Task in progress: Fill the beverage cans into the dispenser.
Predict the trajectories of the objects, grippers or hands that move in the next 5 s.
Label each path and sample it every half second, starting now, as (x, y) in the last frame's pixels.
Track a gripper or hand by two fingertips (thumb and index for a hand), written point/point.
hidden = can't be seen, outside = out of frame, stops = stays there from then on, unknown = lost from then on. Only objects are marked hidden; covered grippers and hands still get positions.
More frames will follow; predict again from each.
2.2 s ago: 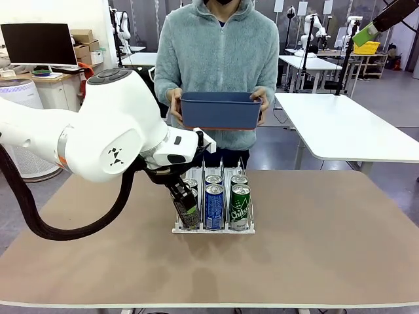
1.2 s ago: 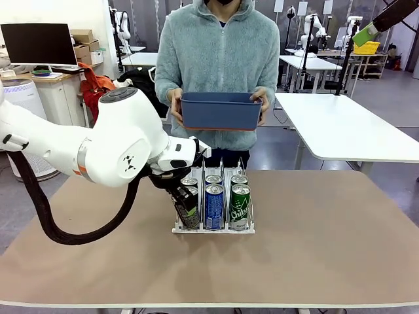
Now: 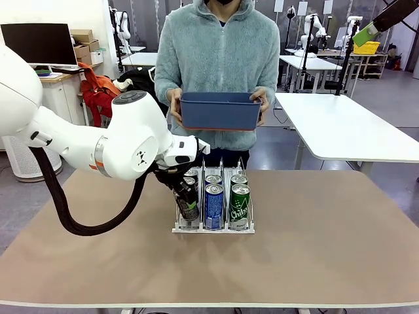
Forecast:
hand on the left: (179, 98)/(181, 120) (179, 99)/(182, 121) (179, 99)/(182, 121) (179, 99)/(182, 121) (179, 98)/(181, 120) (178, 98)/(181, 120) (179, 98)/(181, 120) (179, 98)/(182, 120) (179, 97)/(182, 120) (184, 97)/(182, 120) (190, 99)/(182, 119)
robot's left gripper: (192, 205)/(181, 196) (193, 211)/(183, 201) (194, 213)/(183, 202) (197, 219)/(182, 203) (194, 213)/(177, 196) (191, 205)/(173, 188) (191, 208)/(173, 191) (187, 169)/(169, 157) (153, 98)/(138, 89) (141, 47)/(123, 39) (137, 44)/(118, 35)

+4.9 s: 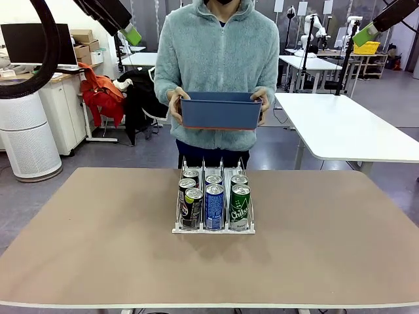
green Chilsung cider can: hidden hidden hidden hidden (235, 71) (267, 35) (299, 54) (299, 71) (302, 75) (308, 79) (310, 79)
blue Pocari Sweat can: hidden hidden hidden hidden (213, 107) (203, 104) (191, 108) (187, 114) (196, 109) (207, 108) (209, 108)
blue plastic bin: (221, 111) (219, 110) (221, 109) (222, 111) (217, 109) (204, 106) (188, 110) (184, 117) (193, 113) (207, 111) (210, 111)
hand on the left: (190, 99)/(182, 120) (189, 99)/(181, 118) (190, 99)/(183, 118) (192, 100)/(185, 120) (187, 99)/(180, 119) (174, 94)/(164, 115) (159, 96)/(147, 116) (155, 104)/(143, 123) (164, 100)/(153, 120) (177, 99)/(168, 119) (179, 98)/(170, 119)
hand on the right: (251, 97)/(262, 110) (250, 97)/(260, 110) (229, 88)/(223, 89) (215, 92)/(219, 101) (237, 68)/(227, 76) (268, 31)/(262, 35) (286, 51)/(306, 63) (285, 69)/(300, 83) (287, 74)/(302, 87) (293, 77)/(307, 92) (294, 78)/(308, 92)
robot's left gripper: (137, 43)/(118, 34) (138, 44)/(119, 36) (132, 24)/(112, 20) (131, 17)/(111, 14) stops

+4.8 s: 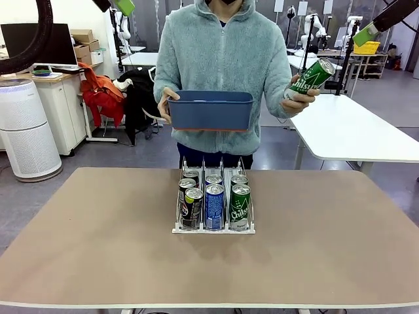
robot's right gripper: (365, 35)/(356, 42) (365, 36)/(356, 43) (353, 48)/(342, 56) (340, 53)/(328, 57) (335, 57)/(323, 62) (329, 68)/(317, 70) (325, 72)/(315, 72) (323, 73)/(315, 73) (319, 74)/(316, 74) (322, 71)/(315, 72) (322, 71)/(315, 72)

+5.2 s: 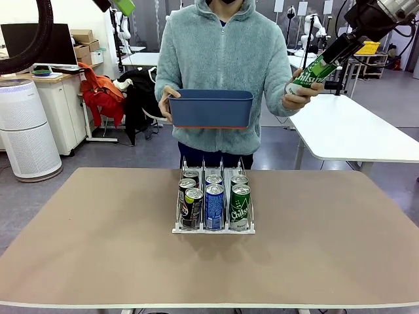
green Chilsung cider can: (311, 75) (311, 77) (311, 78) (311, 78) (311, 78) (311, 79) (309, 107) (306, 142) (303, 177) (300, 182) (275, 203)
blue plastic bin: (211, 109) (205, 112) (198, 114) (199, 116) (210, 111) (215, 110) stops
hand on the left: (180, 96)/(171, 117) (173, 99)/(164, 120) (166, 102)/(158, 123) (167, 103)/(158, 125) (178, 100)/(170, 121) (183, 99)/(176, 120) stops
hand on the right: (297, 72)/(312, 86) (304, 80)/(327, 93) (311, 88)/(343, 101) (297, 99)/(317, 116) (260, 94)/(266, 116) (252, 93)/(256, 116) stops
robot's right gripper: (322, 72)/(315, 72) (322, 72)/(315, 72) (321, 72)/(314, 73) (321, 72)/(314, 73) (321, 72)/(314, 73) (321, 73)/(314, 73) (329, 93)/(320, 92) (328, 141)/(317, 143) (313, 168)/(304, 173) (311, 171)/(301, 176) (283, 193)/(273, 201)

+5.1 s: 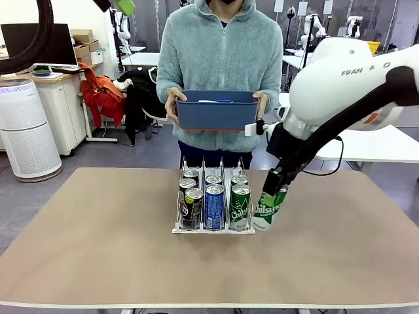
green Chilsung cider can: (270, 207) (259, 208) (256, 207) (252, 201) (246, 198) (241, 199) (237, 201) (238, 204) (240, 207) stops
green Chilsung cider can: (240, 207) (240, 207) (239, 207) (236, 203) (235, 198) (235, 195) (236, 194) (236, 195) stops
green Chilsung cider can: (238, 196) (238, 196) (238, 196) (238, 193) (238, 189) stops
robot's right gripper: (278, 196)/(268, 204) (267, 197)/(256, 205) (264, 196)/(253, 204) (260, 190)/(249, 199) (253, 186)/(243, 194) (247, 187)/(237, 194) (242, 188)/(232, 196) (244, 191)/(233, 200) (250, 182)/(234, 196) (251, 175)/(234, 187) (251, 177)/(235, 190)

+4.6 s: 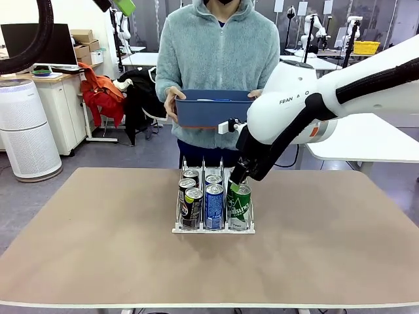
blue Pocari Sweat can: (212, 107) (212, 107) hidden hidden hidden (211, 99) (213, 84) (217, 73) (216, 70) (204, 59) (166, 51)
hand on the left: (185, 98)/(177, 118) (185, 98)/(177, 118) (186, 97)/(178, 118) (187, 96)/(179, 117) (201, 94)/(201, 105) (213, 91)/(214, 97) (212, 80)/(218, 87) (216, 75)/(224, 77) (215, 71)/(223, 73) (200, 63)/(210, 63) (166, 56)/(169, 60)
robot's right gripper: (251, 176)/(235, 188) (251, 177)/(235, 190) (258, 150)/(240, 161) (297, 95)/(283, 103) (324, 43)/(310, 48) (346, 17)/(329, 19) (347, 15)/(331, 17) (346, 15)/(330, 17) (343, 11)/(327, 12) stops

